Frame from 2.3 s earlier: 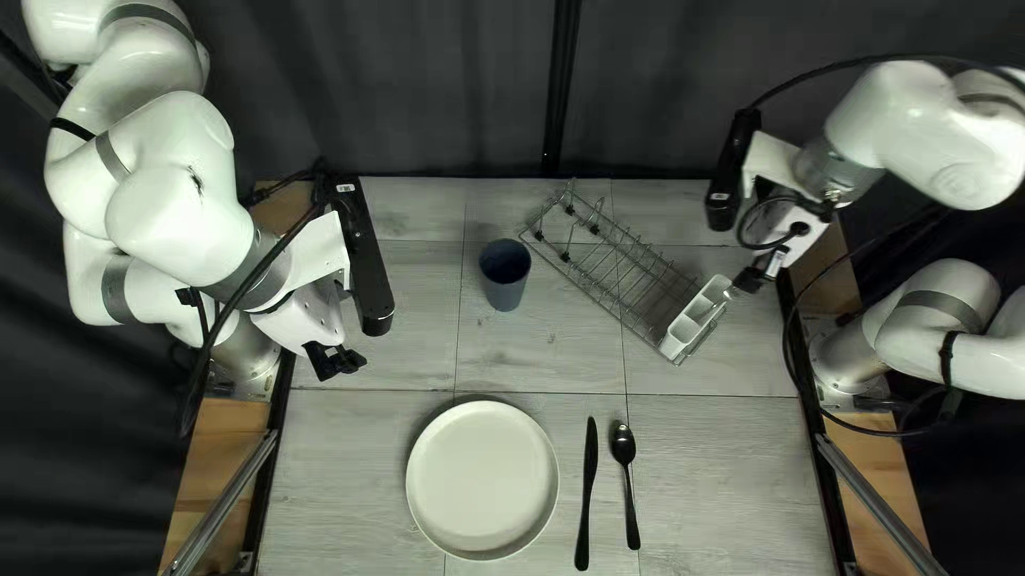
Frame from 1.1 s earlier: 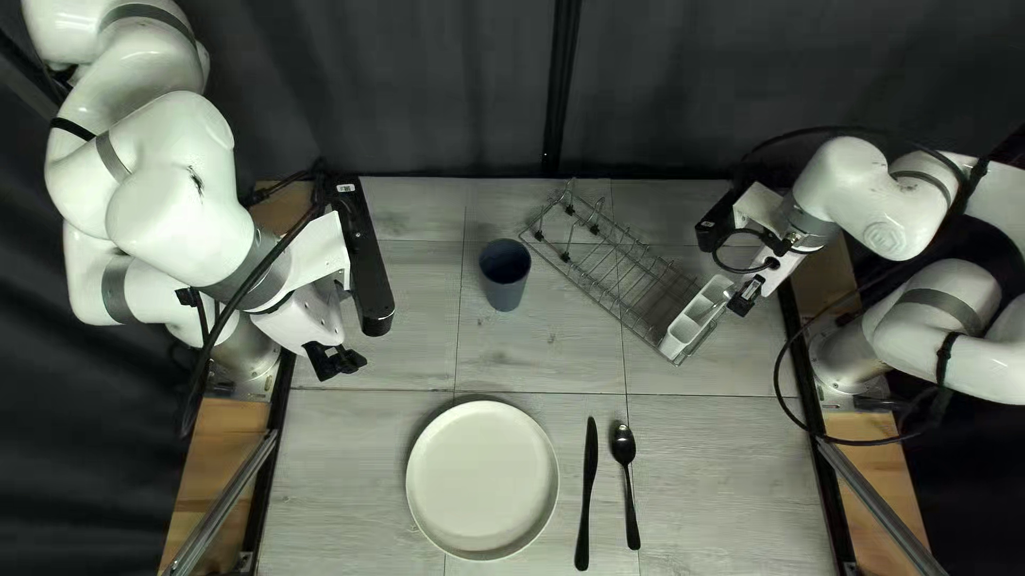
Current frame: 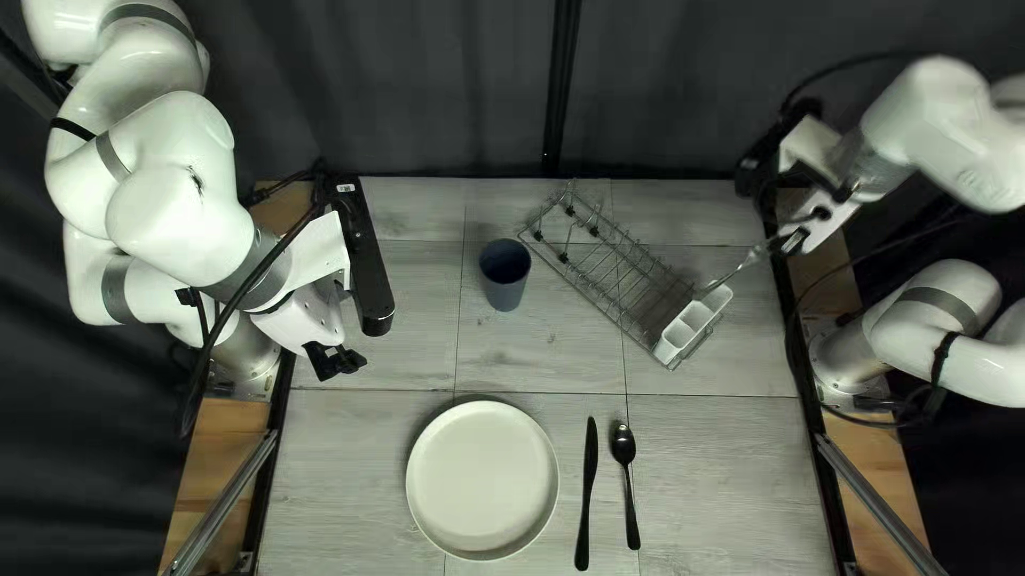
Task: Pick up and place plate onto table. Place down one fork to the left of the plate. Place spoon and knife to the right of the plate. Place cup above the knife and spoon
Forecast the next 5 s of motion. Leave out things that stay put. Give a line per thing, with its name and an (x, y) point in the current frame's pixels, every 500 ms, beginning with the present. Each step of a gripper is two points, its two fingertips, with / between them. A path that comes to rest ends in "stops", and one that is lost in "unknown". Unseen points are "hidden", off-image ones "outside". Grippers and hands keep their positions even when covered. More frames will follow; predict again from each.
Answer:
metal fork: (730, 274) (676, 309) (665, 323) (613, 333) (596, 336) stops
robot's left gripper: (336, 298)/(351, 361) (336, 298)/(351, 361) (336, 298)/(351, 361) (336, 298)/(351, 361) (355, 304)/(374, 369) (437, 325)/(454, 391) (509, 328)/(522, 394) (545, 328)/(559, 392) (554, 328)/(573, 388) (575, 353)/(575, 355) (575, 354)/(575, 354)
robot's right gripper: (779, 248)/(779, 248) (738, 263)/(738, 263) (719, 282)/(719, 282) (679, 305)/(679, 305) (649, 312)/(649, 312) stops

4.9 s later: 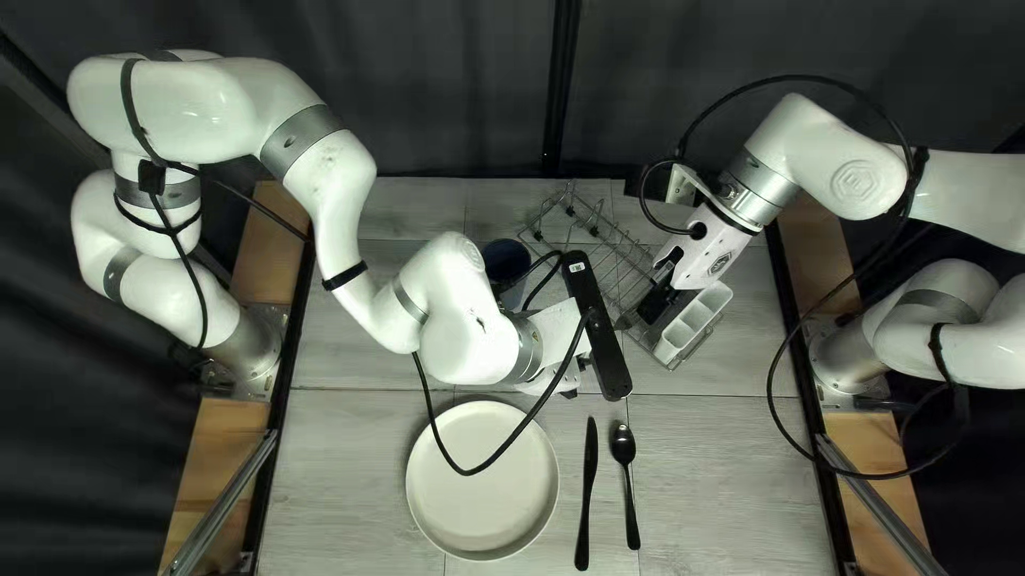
metal fork: (594, 336) (592, 344) (548, 357) (504, 370) (460, 389) (413, 430) (367, 470) (367, 482) (372, 483) stops
robot's left gripper: (575, 354)/(575, 354) (575, 354)/(575, 354) (522, 367)/(522, 367) (467, 387)/(467, 387) (424, 412)/(424, 412) (399, 435)/(399, 435) (358, 497)/(358, 497) (366, 508)/(366, 508) (368, 509)/(368, 509) (343, 502)/(396, 505) (335, 481)/(393, 493)
robot's right gripper: (649, 312)/(649, 312) (636, 308)/(671, 305) stops

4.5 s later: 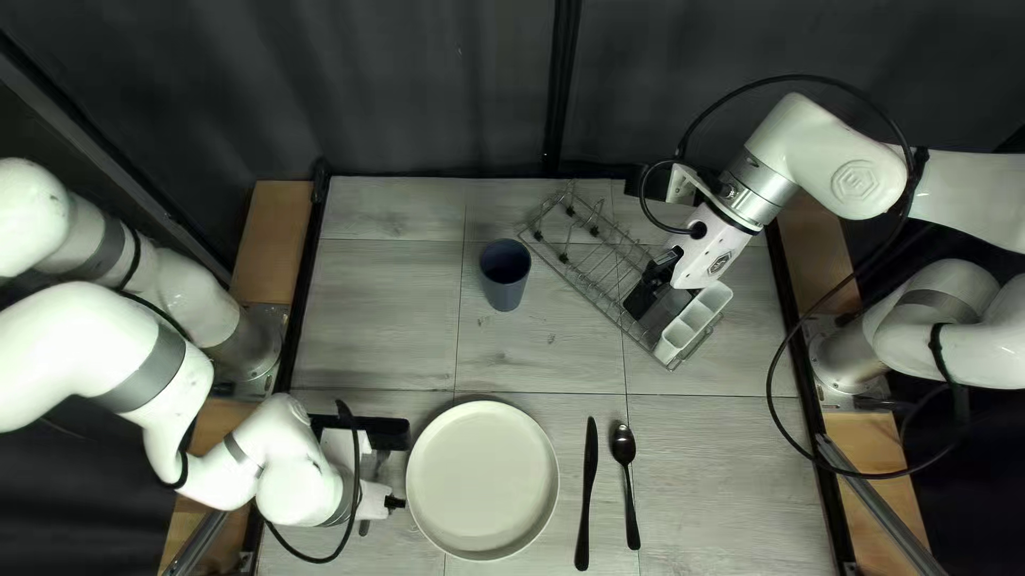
robot's left gripper: (343, 502)/(396, 505) (334, 482)/(391, 493) (343, 464)/(400, 482) (361, 411)/(404, 448) (379, 375)/(414, 420) (357, 334)/(383, 385) (355, 326)/(370, 384) (351, 296)/(345, 360) stops
robot's right gripper: (636, 308)/(671, 305) (636, 308)/(671, 305) (636, 308)/(671, 305) (636, 308)/(671, 305) (636, 308)/(671, 305) (636, 308)/(671, 305) (636, 308)/(671, 305) (636, 308)/(671, 305) (629, 290)/(665, 286) (606, 256)/(651, 250) (565, 253)/(614, 240)

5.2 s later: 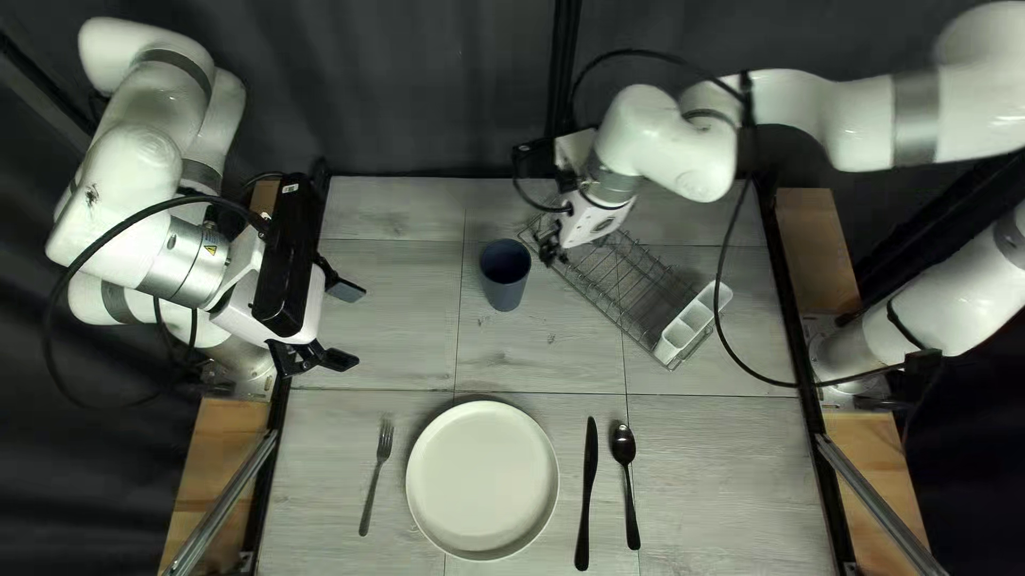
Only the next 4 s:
blue cup: (505, 274) (505, 274) (504, 275) (533, 302) (583, 346) (621, 370) (622, 366) stops
robot's right gripper: (549, 255)/(596, 237) (511, 257)/(554, 234) (524, 254)/(524, 254) (526, 261)/(526, 261) (599, 314)/(599, 314) (649, 352)/(649, 352) (648, 345)/(648, 345) (623, 349)/(670, 328) (646, 355)/(697, 329)

